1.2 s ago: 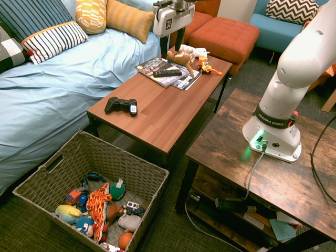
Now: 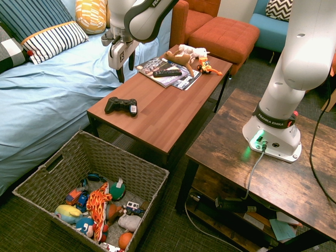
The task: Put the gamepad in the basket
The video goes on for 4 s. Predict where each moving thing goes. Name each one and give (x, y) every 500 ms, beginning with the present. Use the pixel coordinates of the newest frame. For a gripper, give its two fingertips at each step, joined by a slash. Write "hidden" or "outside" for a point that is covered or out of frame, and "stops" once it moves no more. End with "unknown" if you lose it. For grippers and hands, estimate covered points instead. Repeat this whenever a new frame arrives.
black gamepad: (121, 106) (121, 106) (121, 106) (121, 106) (121, 106) (117, 105) (96, 115) (84, 138) (85, 169)
robot gripper: (122, 82)/(131, 70) (120, 94)/(129, 82) (118, 106)/(127, 93) (118, 112)/(127, 100) (119, 112)/(126, 102) (116, 110)/(122, 103) (95, 121)/(101, 113) (84, 146)/(90, 136) (84, 176)/(91, 164)

